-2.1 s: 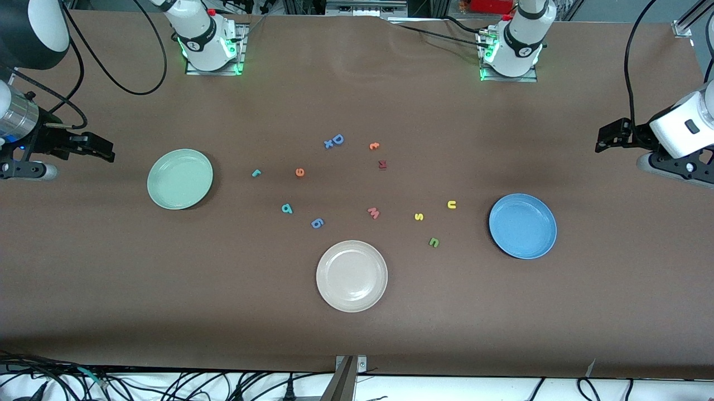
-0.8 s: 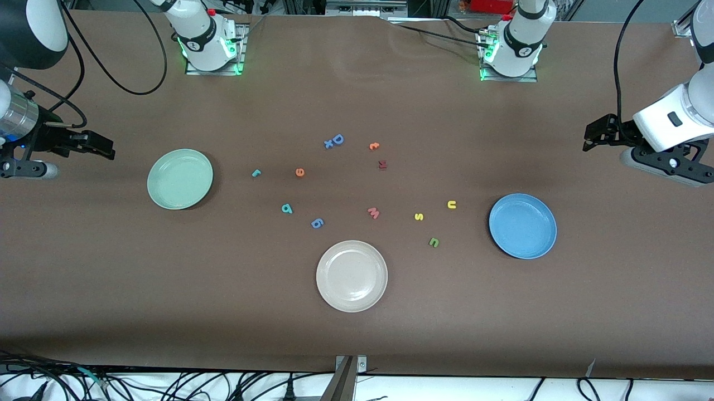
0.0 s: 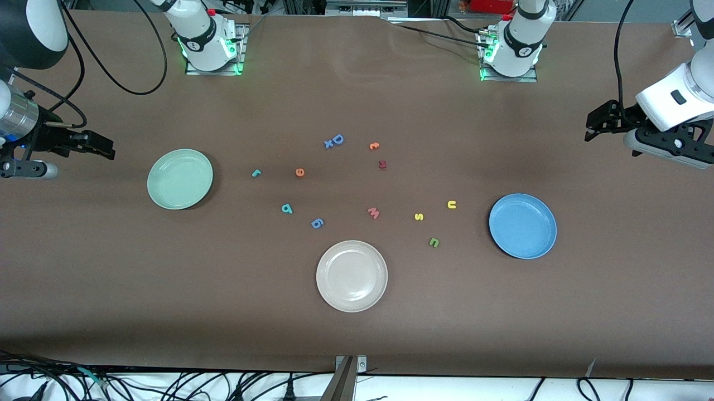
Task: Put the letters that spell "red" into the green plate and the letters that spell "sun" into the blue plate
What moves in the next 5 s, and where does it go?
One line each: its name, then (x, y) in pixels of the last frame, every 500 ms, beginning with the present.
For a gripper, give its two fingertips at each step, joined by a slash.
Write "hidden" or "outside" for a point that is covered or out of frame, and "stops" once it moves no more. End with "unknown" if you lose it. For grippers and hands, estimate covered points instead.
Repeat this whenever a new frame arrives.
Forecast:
robot's left gripper: (588, 137)/(632, 151) (588, 137)/(631, 150) (588, 135)/(631, 149) (585, 129)/(629, 144) (574, 118)/(616, 134) (594, 115)/(637, 128) (598, 108)/(640, 121) (597, 107)/(640, 121) (597, 107)/(640, 120) (593, 111)/(637, 123) (563, 126)/(603, 141)

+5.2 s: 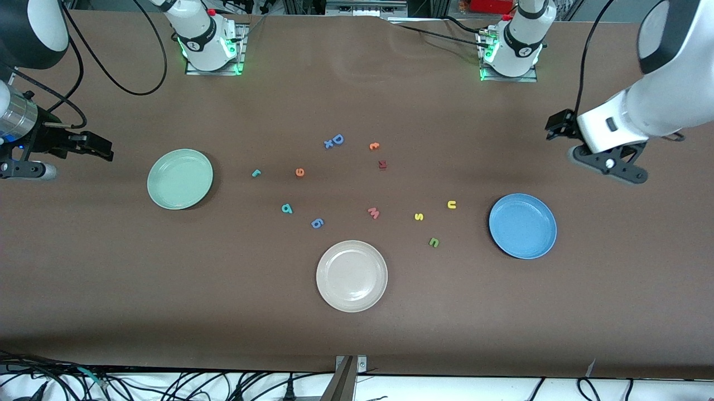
robot's left gripper: (551, 136)/(590, 151) (504, 171)/(538, 187) (463, 205)/(495, 218) (440, 225)/(469, 237) (426, 230)/(451, 240) (425, 234)/(445, 243) (432, 239)/(439, 243) (456, 233)/(464, 236) (501, 213)/(509, 216) (504, 209)/(515, 214) (487, 203)/(516, 217)
robot's right gripper: (69, 155)/(110, 157) (69, 155)/(110, 157) (69, 155)/(110, 157) (75, 158)/(116, 160) (139, 174)/(177, 176) (212, 202)/(246, 200) (260, 210)/(290, 205) (271, 211)/(296, 206) (275, 212)/(295, 208) stops

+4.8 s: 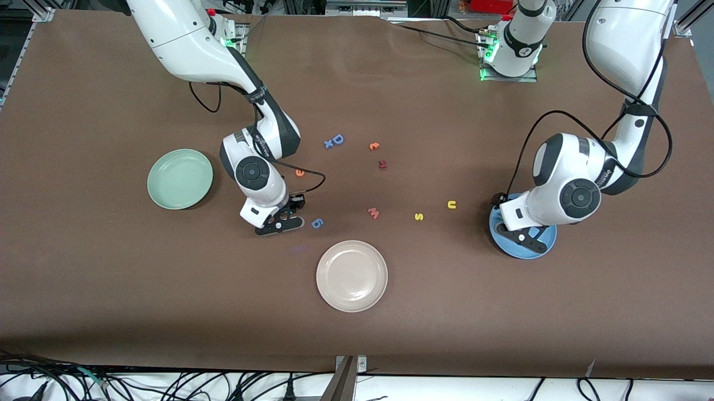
yellow letter n: (452, 205) (452, 205) hidden hidden hidden hidden hidden (512, 209) stops
robot's left gripper: (498, 206)/(523, 218) (454, 197)/(483, 209) (441, 205)/(466, 213) (446, 203)/(460, 207) (454, 201)/(462, 203) (496, 196)/(505, 199) (516, 203)/(525, 207) (503, 198)/(529, 211) (449, 199)/(479, 207) (417, 216)/(446, 221) (405, 212)/(432, 217)
robot's right gripper: (279, 213)/(294, 210) (282, 213)/(290, 211) (281, 212)/(289, 210) (251, 209)/(260, 208) (189, 200)/(198, 199) (157, 190)/(166, 189) (163, 186)/(175, 184) (160, 189)/(185, 187) (201, 180)/(226, 185) (236, 173)/(258, 181) (241, 168)/(262, 176)

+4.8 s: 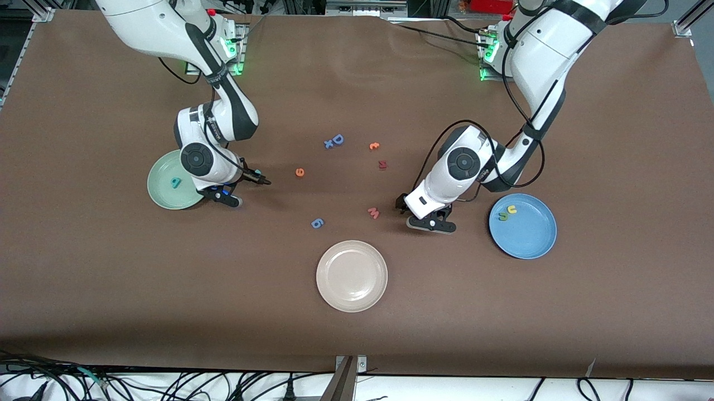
robot's left gripper: (403, 210)/(430, 215) (413, 215)/(428, 218) (416, 215)/(425, 217) (451, 217)/(460, 219) (511, 225)/(519, 231) (510, 223)/(525, 234) (506, 217)/(535, 236) (513, 196)/(549, 210) (547, 170)/(592, 177) (604, 155)/(655, 155) (587, 149)/(633, 149)
robot's right gripper: (238, 170)/(258, 178) (245, 167)/(265, 176) (249, 171)/(263, 177) (253, 173)/(261, 177) (255, 174)/(259, 176) (255, 174)/(258, 176) (237, 172)/(240, 173) (188, 175)/(192, 176) (188, 170)/(193, 170) (180, 173)/(203, 177) (238, 166)/(260, 174)

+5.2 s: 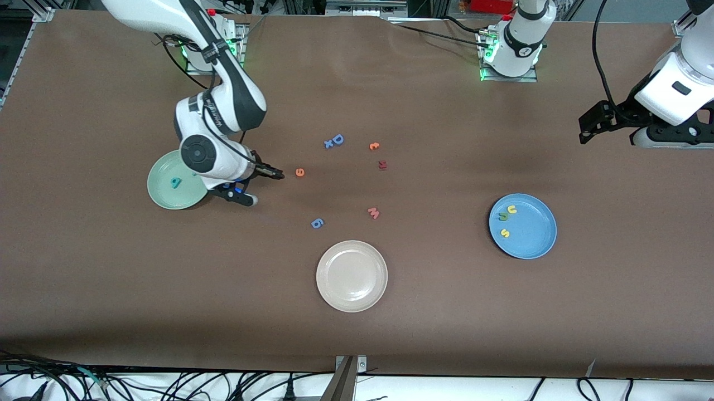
orange letter e: (300, 172) hidden hidden hidden hidden hidden hidden hidden hidden hidden (178, 167)
robot's left gripper: (583, 140)/(629, 141) (581, 127)/(627, 128) (580, 126)/(626, 127) (584, 123)/(630, 125) (583, 113)/(630, 115) (584, 111)/(631, 115) (581, 114)/(627, 118) (584, 114)/(630, 117) (582, 112)/(629, 116) (583, 112)/(630, 116) (594, 114)/(641, 116)
robot's right gripper: (253, 165)/(275, 173) (282, 168)/(304, 173) (290, 167)/(311, 171) (295, 169)/(305, 171) (295, 170)/(304, 171) (260, 174)/(269, 176) (204, 173)/(213, 174) (182, 159)/(190, 160) (172, 162)/(183, 163) (154, 164)/(181, 167) (103, 168)/(140, 170)

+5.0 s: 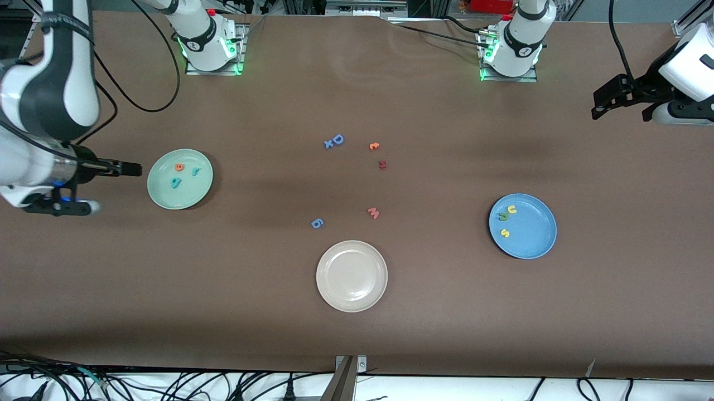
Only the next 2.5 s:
robot's left gripper: (594, 115)/(641, 116) (599, 125)/(644, 125) (604, 127)/(649, 127) (605, 128)/(650, 128) (604, 128)/(650, 128) (618, 127)/(664, 128)
robot's right gripper: (103, 168)/(140, 171) (72, 163)/(113, 166) (76, 158)/(118, 160) (72, 163)/(112, 163) (57, 158)/(98, 158) (63, 158)/(104, 158)

